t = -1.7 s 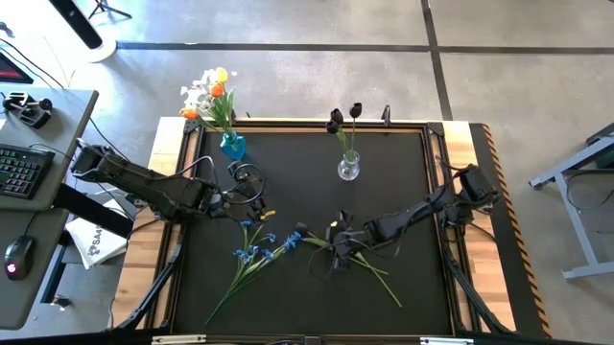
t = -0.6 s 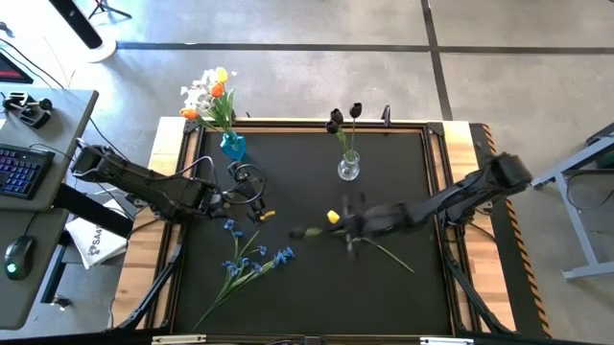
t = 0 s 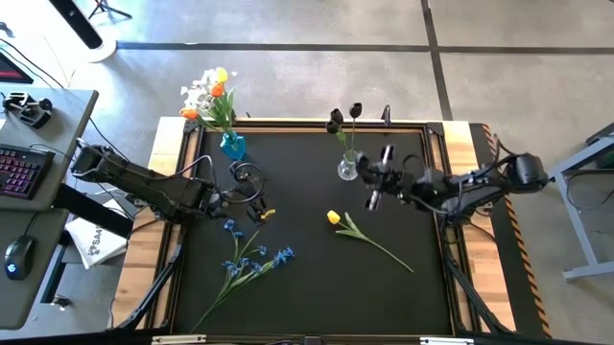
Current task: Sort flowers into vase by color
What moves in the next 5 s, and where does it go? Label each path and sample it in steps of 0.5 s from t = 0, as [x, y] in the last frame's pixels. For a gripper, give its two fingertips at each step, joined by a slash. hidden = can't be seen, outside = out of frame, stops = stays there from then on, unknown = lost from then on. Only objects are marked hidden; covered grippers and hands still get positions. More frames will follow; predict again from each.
black tulip: [363, 173] [361, 160] [359, 146] [351, 142] stops
yellow tulip: [367, 240] [367, 240] [367, 240] [367, 240] [367, 240] [367, 240] [367, 240] [367, 240] [368, 240] [361, 238] [329, 224]
left gripper: [260, 224]/[271, 199] [261, 224]/[273, 196] [262, 224]/[275, 193] [262, 224]/[275, 193] [262, 224]/[275, 193] [262, 224]/[275, 193] [262, 224]/[275, 193] [262, 224]/[275, 193] [262, 224]/[276, 193] [266, 223]/[277, 194] [281, 221]/[286, 200]
right gripper: [357, 171]/[358, 167] [351, 163]/[352, 159] [345, 155]/[346, 152] [344, 156]/[348, 144] [344, 159]/[348, 136] [350, 160]/[354, 138] [353, 176]/[359, 160] [354, 223]/[360, 204] [353, 243]/[357, 227] [347, 235]/[348, 229] [323, 224]/[324, 220]

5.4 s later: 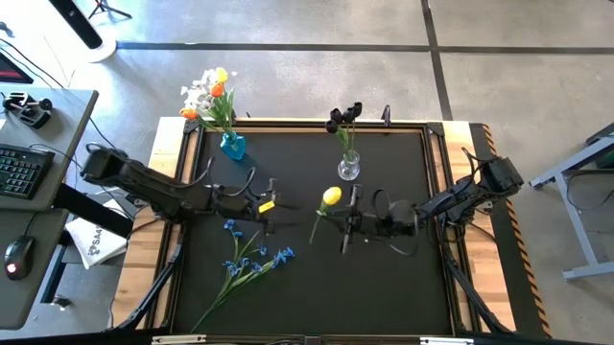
yellow tulip: [323, 211] [322, 213] [321, 216] [299, 193] [263, 154] [226, 115] [222, 111] [217, 107] [214, 107] [222, 117] [229, 128]
left gripper: [298, 224]/[301, 208] [309, 225]/[311, 214] [320, 227]/[320, 221] [303, 205]/[303, 202] [268, 169]/[268, 166] [232, 133]/[233, 130] [231, 132]/[232, 129] [231, 131]/[232, 128] [231, 131]/[232, 128] [234, 135]/[235, 131] [236, 138]/[237, 134]
right gripper: [320, 217]/[321, 213] [319, 218]/[321, 213] [318, 219]/[320, 213] [320, 220]/[323, 211] [323, 220]/[328, 209] stops

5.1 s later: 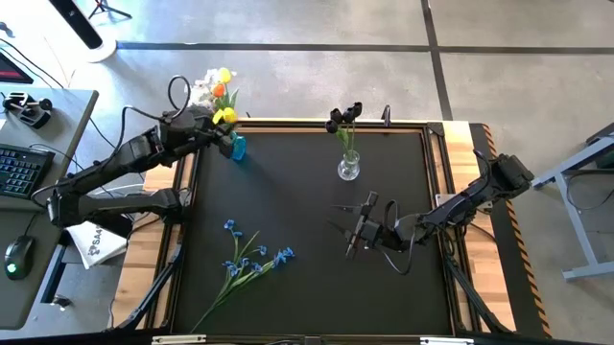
blue flower sprig: [240, 273] [240, 273] [240, 273] [240, 273] [240, 273] [240, 273] [240, 273] [240, 273] [240, 273] [240, 274] [257, 257]
left gripper: [237, 139]/[238, 135] [234, 146]/[233, 134] [231, 153]/[229, 134] [226, 154]/[223, 128] [217, 138]/[218, 110] [228, 155]/[232, 129] [236, 197]/[240, 178] [231, 250]/[241, 232] [225, 275]/[240, 260] [230, 287]/[239, 276] [244, 270]/[250, 263]

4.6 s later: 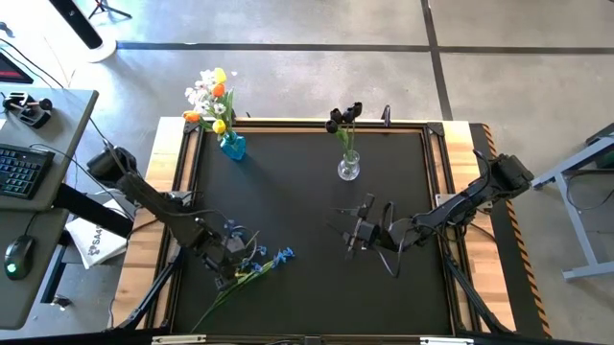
blue flower sprig: [240, 274] [262, 253] [284, 233] [294, 221] [294, 218] [293, 218] [293, 218] [297, 215] [313, 195] [319, 185] [316, 187]
left gripper: [231, 288]/[239, 279] [247, 266]/[253, 259] [263, 243]/[267, 239] [271, 230]/[273, 226] [270, 227]/[272, 219] [266, 230]/[269, 216] [267, 228]/[269, 220] [271, 224]/[271, 220] [283, 211]/[283, 208] [293, 206]/[293, 202] [300, 208]/[299, 205]
right gripper: [326, 223]/[333, 209] [328, 224]/[334, 209] [329, 224]/[336, 209] [331, 224]/[338, 209] [332, 224]/[339, 209] [339, 223]/[347, 207] [360, 244]/[366, 227] [358, 260]/[360, 243] [344, 258]/[343, 243] [329, 244]/[329, 230] [311, 225]/[314, 209]

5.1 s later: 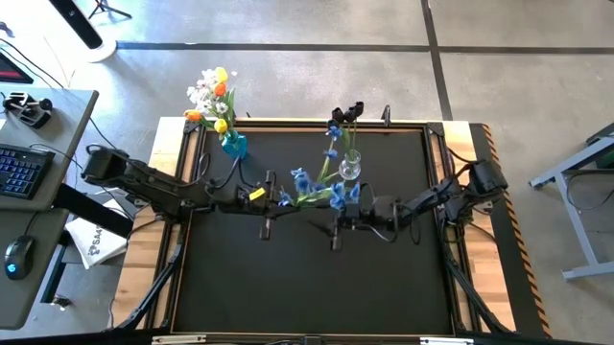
blue flower sprig: [316, 188] [270, 186] [273, 188] [292, 188] [292, 187] [301, 183] [311, 178] [373, 131] [368, 113] [359, 122] [357, 125]
right gripper: [307, 221]/[311, 205] [292, 219]/[296, 202] [298, 217]/[301, 200] [293, 216]/[296, 198] [291, 207]/[292, 202] [298, 203]/[299, 198] [305, 198]/[306, 195] [352, 155]/[353, 151] [353, 136]/[354, 132] [346, 148]/[347, 144] [344, 151]/[345, 148]

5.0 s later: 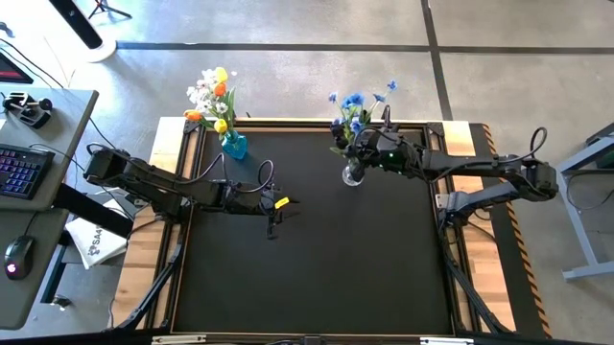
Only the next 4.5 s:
black tulip: [353, 151] [357, 160] [358, 162] [358, 163] stops
blue flower sprig: [357, 125] [366, 141] [365, 146] [365, 151] [366, 156] [370, 157] [368, 156] [367, 156] [367, 158] [369, 160]
right gripper: [344, 151]/[345, 148] [345, 159]/[347, 153] [350, 164]/[354, 151] [355, 168]/[361, 149] [361, 171]/[368, 147] [370, 163]/[372, 144] [367, 157]/[367, 137] [371, 149]/[375, 125] [380, 165]/[386, 145] [365, 227]/[369, 209]

